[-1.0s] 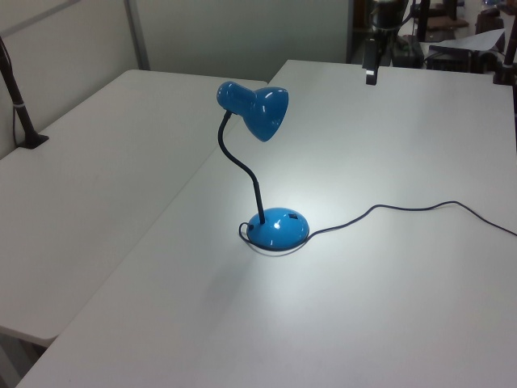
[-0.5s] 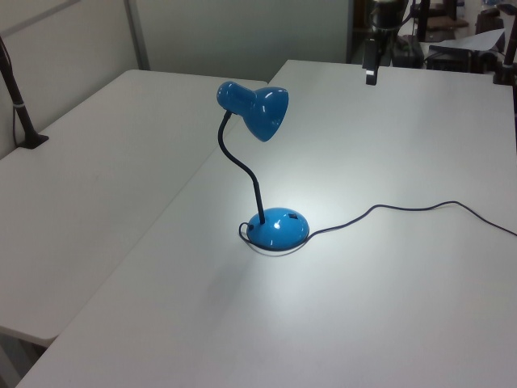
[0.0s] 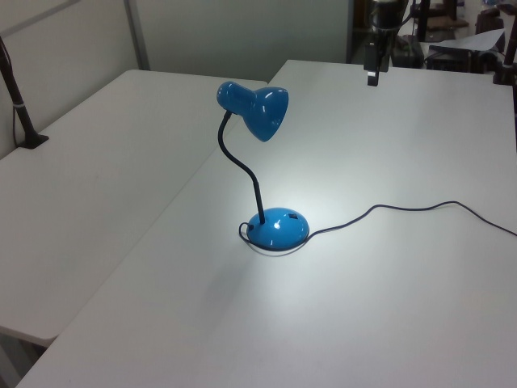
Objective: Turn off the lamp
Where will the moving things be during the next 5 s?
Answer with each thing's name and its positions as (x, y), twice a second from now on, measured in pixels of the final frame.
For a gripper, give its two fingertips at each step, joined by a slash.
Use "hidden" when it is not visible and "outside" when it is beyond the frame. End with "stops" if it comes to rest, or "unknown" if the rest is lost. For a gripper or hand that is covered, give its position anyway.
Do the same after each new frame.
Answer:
gripper: (384, 70)/(373, 84) (378, 81)/(378, 81) (378, 84)/(378, 84) (361, 111)/(361, 111) (331, 154)/(331, 154) (304, 196)/(304, 196) (302, 207)/(302, 208) (294, 215)/(294, 215) (294, 215)/(294, 215) (308, 222)/(308, 222) (336, 204)/(336, 204)

